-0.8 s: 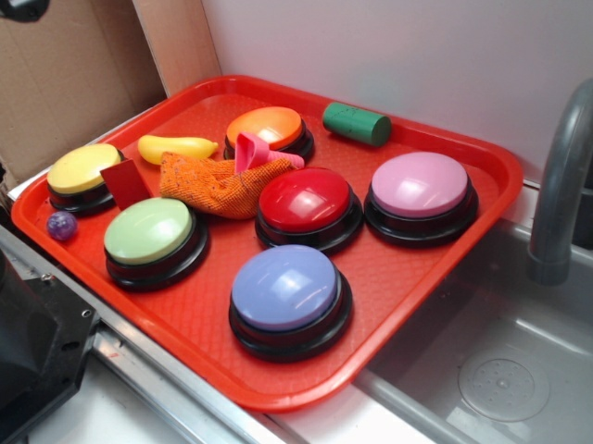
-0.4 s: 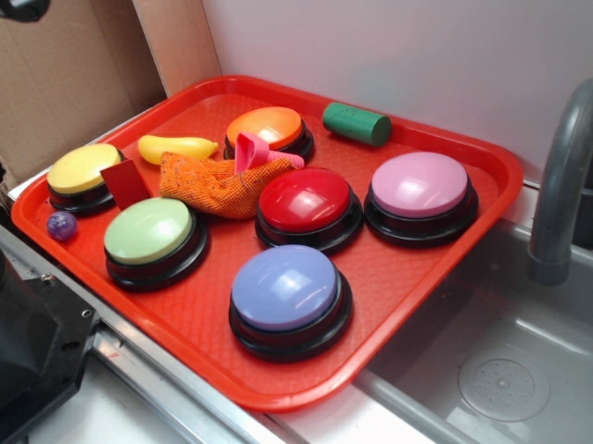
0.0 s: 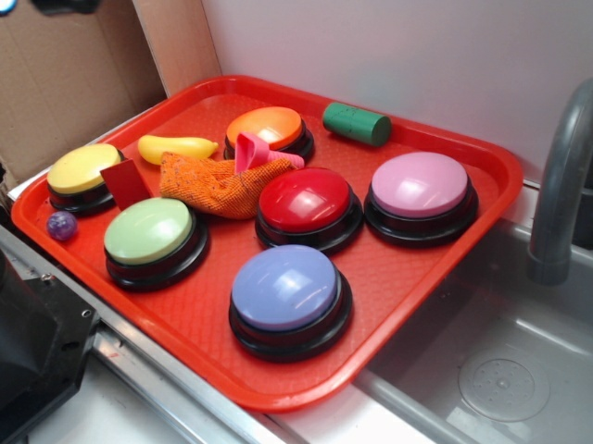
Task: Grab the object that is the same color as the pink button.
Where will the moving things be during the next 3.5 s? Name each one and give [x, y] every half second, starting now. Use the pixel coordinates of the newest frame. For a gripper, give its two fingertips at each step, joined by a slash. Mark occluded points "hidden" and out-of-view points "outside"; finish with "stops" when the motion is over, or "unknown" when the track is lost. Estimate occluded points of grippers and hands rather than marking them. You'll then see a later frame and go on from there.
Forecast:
pink plastic toy scoop: [262, 155] [262, 155] [262, 155] [262, 155] [262, 155] [253, 153] [224, 126] [166, 65]
black robot gripper: [2, 11]/[52, 7] [97, 46]/[161, 33] [183, 81]/[258, 65] [220, 129]/[289, 119] [236, 154]/[290, 147] [237, 147]/[276, 141] [208, 114]/[239, 112] [137, 45]/[166, 49]

